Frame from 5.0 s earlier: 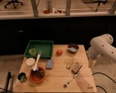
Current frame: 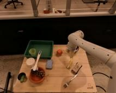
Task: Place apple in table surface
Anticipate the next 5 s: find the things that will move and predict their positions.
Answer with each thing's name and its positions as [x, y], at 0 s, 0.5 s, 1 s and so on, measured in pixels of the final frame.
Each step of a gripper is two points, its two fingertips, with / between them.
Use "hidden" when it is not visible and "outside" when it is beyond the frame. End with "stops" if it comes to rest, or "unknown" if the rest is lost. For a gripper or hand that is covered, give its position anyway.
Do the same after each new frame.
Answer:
red apple: [59, 52] [59, 52] [59, 52] [59, 52] [59, 52] [59, 52] [59, 52] [59, 53] [60, 53] [61, 52] [62, 51]
robot's right gripper: [71, 58]/[67, 48] [71, 57]/[66, 47] [70, 57]/[66, 47] [70, 57]/[65, 47] [69, 56]/[64, 47] [65, 56]/[59, 47] [64, 57]/[58, 48] [63, 58]/[58, 50] [62, 56]/[59, 53] [61, 53]/[61, 53] [62, 52]/[61, 51]

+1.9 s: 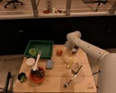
red apple: [59, 52] [59, 52] [59, 52] [59, 52] [60, 53] [61, 52] [62, 51] [61, 50] [61, 51] [60, 55] [59, 60]
robot's right gripper: [69, 56]/[64, 47] [66, 56]/[60, 47] [64, 56]/[58, 48] [64, 58]/[58, 50] [62, 56]/[59, 52] [61, 54]/[61, 53] [61, 52]/[61, 52] [61, 50]/[61, 50] [60, 51]/[59, 51] [59, 55]/[58, 55] [58, 60]/[57, 59]

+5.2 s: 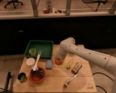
red apple: [58, 62] [57, 64] [57, 66] [56, 66] [56, 66] [57, 66] stops
robot's right gripper: [57, 62]/[57, 61] [56, 65]/[56, 64] [57, 66]/[55, 65] [60, 69]/[53, 62] [61, 69]/[52, 61] [61, 69]/[52, 61] [61, 68]/[52, 60] [62, 67]/[53, 60] [63, 66]/[54, 59] [64, 65]/[54, 58] [64, 65]/[54, 58]

